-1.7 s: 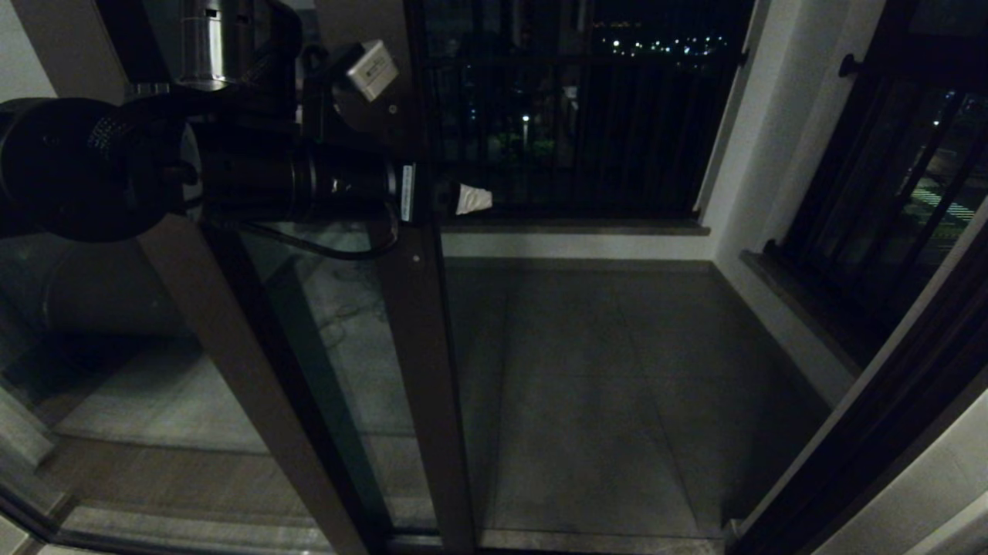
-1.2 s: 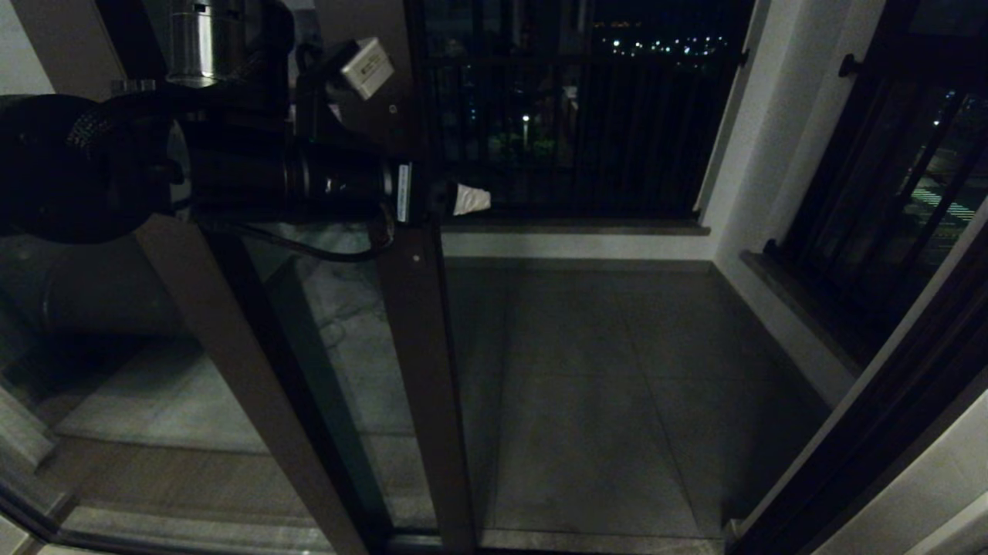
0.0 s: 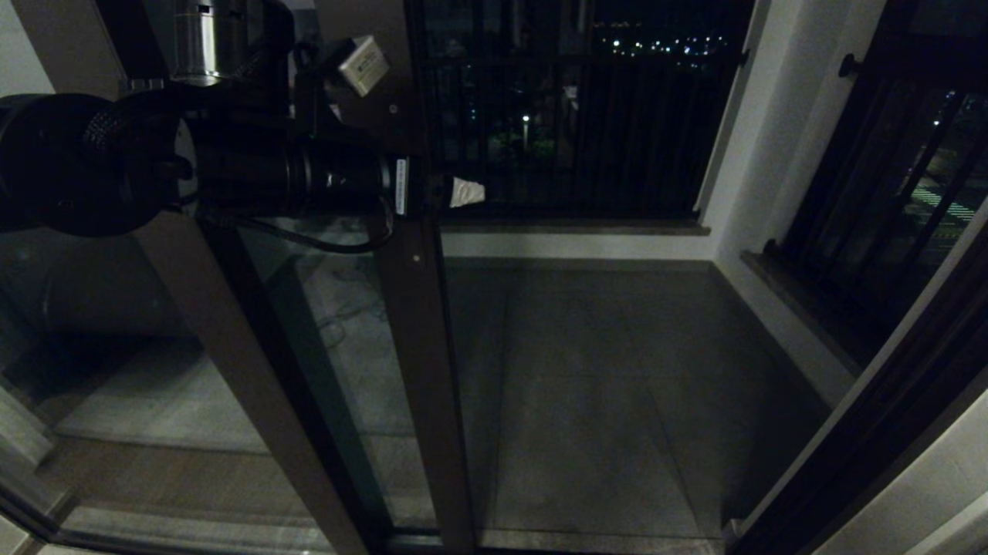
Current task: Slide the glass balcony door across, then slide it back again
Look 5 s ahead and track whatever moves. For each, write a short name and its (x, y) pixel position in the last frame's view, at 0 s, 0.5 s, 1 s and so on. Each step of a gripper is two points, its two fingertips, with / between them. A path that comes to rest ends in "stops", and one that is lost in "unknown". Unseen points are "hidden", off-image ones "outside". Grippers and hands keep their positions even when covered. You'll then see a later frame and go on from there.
sliding glass balcony door: (219, 270) (222, 270) (225, 270) (228, 270) (235, 270) (241, 270) (247, 270) stops
robot's left gripper: (422, 166)/(496, 175) (435, 168)/(509, 177) (445, 168)/(521, 177) (453, 169)/(529, 180) (466, 175)/(542, 187) (474, 175)/(550, 187) (487, 175)/(564, 187) (497, 176)/(575, 189) (493, 179)/(573, 193) (491, 177)/(573, 191) (486, 167)/(573, 181)

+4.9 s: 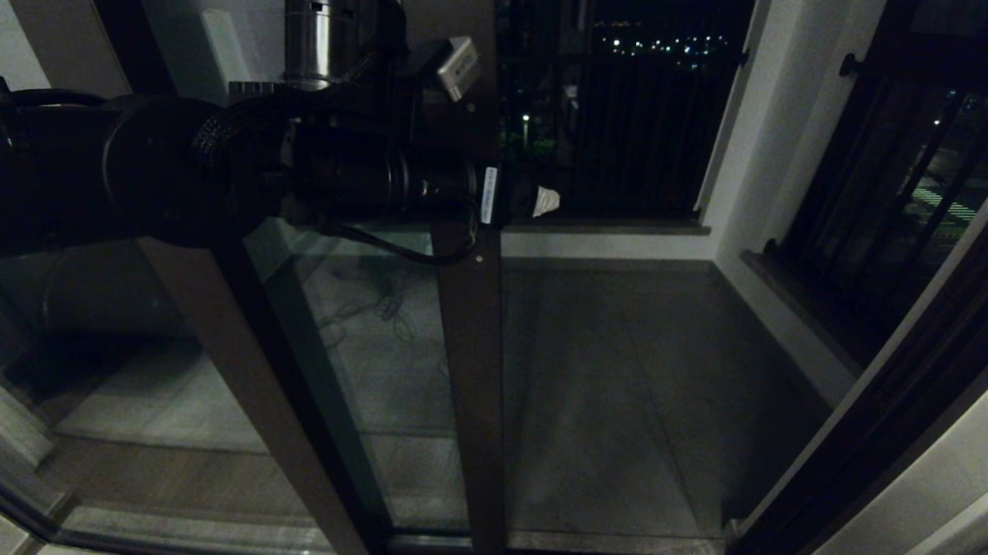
sliding glass balcony door: (253, 270) (253, 270) (253, 270) (253, 270) (261, 270) (270, 270) (280, 270) (291, 270) stops
robot's left gripper: (485, 167)/(571, 181) (482, 174)/(569, 189) (469, 170)/(554, 184) (475, 166)/(559, 179) (483, 170)/(566, 183) (505, 172)/(590, 187) (525, 173)/(613, 189) (524, 165)/(619, 179) (420, 133)/(520, 132) (122, 202)/(163, 204) outside

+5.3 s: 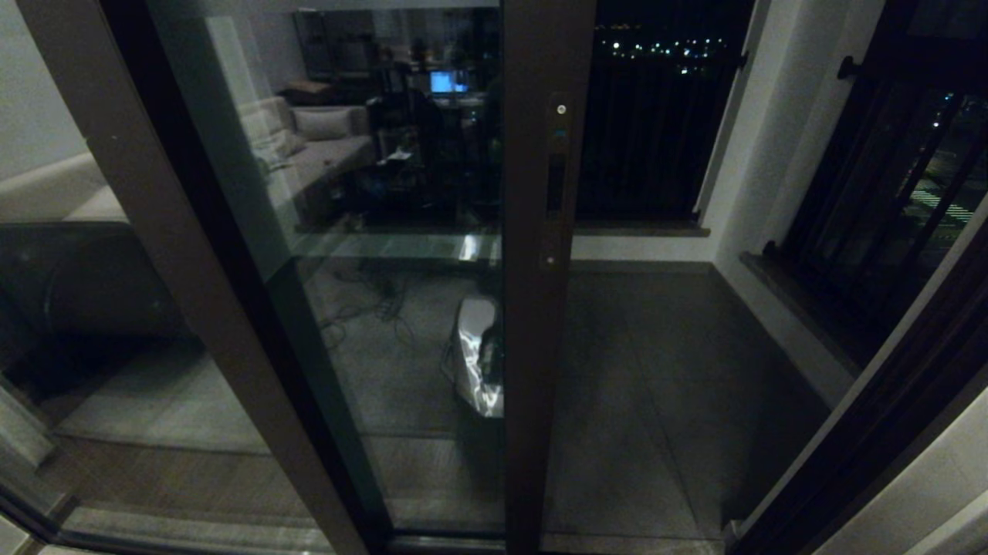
robot's right gripper: outside outside outside outside outside outside outside outside outside outside (883, 127)/(885, 127)

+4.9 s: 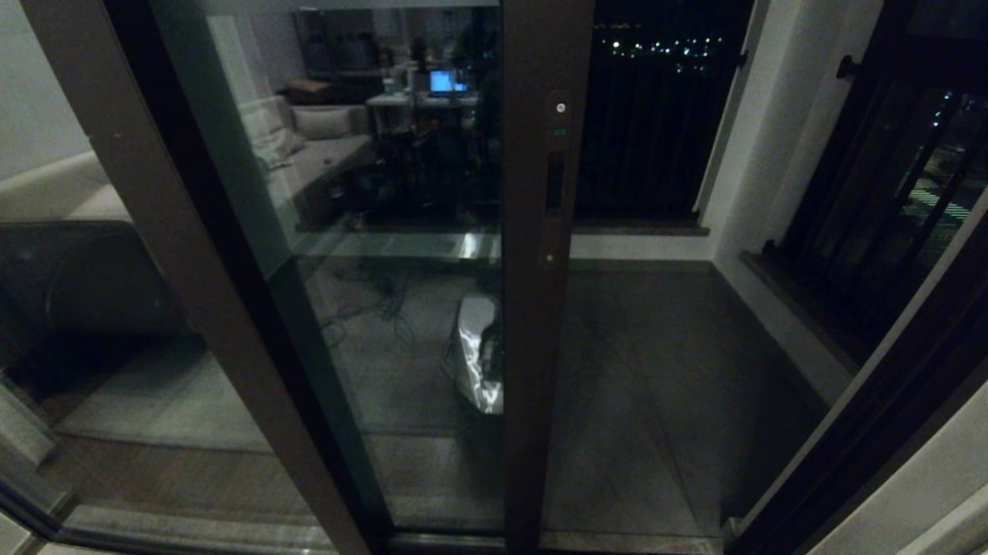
robot's right gripper: outside (695, 167)/(698, 167) (591, 179)/(594, 179) (539, 207)/(542, 206) (550, 191)/(553, 191) (578, 176)/(581, 176) (562, 173)/(565, 172) (570, 173)/(573, 172) stops

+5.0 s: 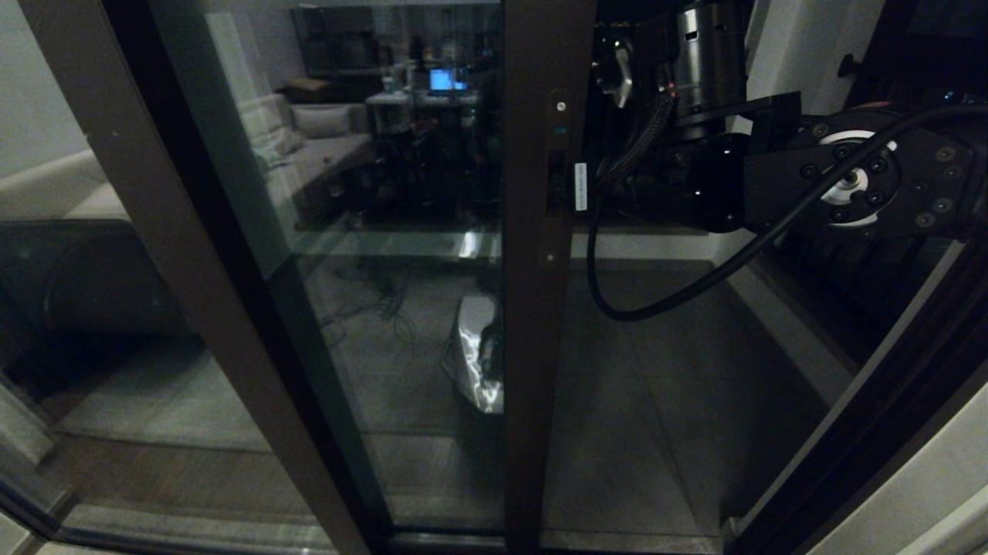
sliding glass balcony door: (293, 270) (294, 270) (296, 270) (298, 270) (306, 270) (319, 270) (328, 270) (335, 270) (354, 270) (372, 270) (378, 270)
robot's right gripper: (573, 170)/(576, 170) (589, 166)/(592, 166) (602, 168)/(605, 168) (613, 168)/(616, 168) (624, 169)/(626, 169) (641, 172)/(644, 172) (656, 172)/(659, 171) (679, 169)/(682, 169) (698, 171)/(701, 170) (721, 173)/(724, 173) (740, 176)/(743, 176)

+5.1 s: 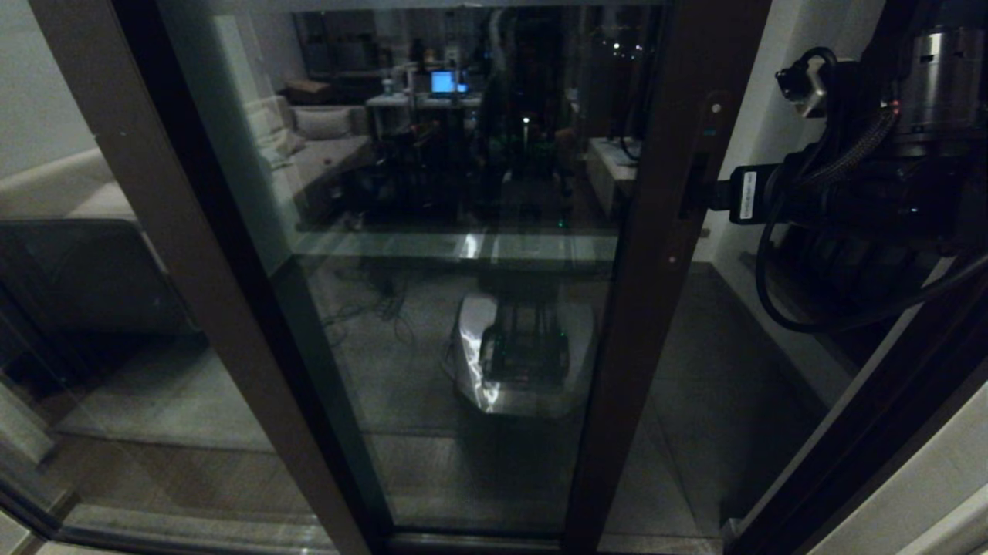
sliding glass balcony door: (378, 270) (397, 270) (415, 270) (427, 270) (432, 270) (447, 270) (468, 270) (481, 270) (489, 270) (508, 270) (523, 270)
robot's right gripper: (743, 176)/(746, 176) (763, 177)/(766, 177) (782, 178)/(785, 177) (804, 177)/(807, 177) (821, 177)/(825, 177) (842, 178)/(846, 178) (866, 179)/(869, 179) (884, 174)/(887, 174) (898, 180)/(901, 180) (914, 182)/(917, 182) (928, 184)/(931, 184)

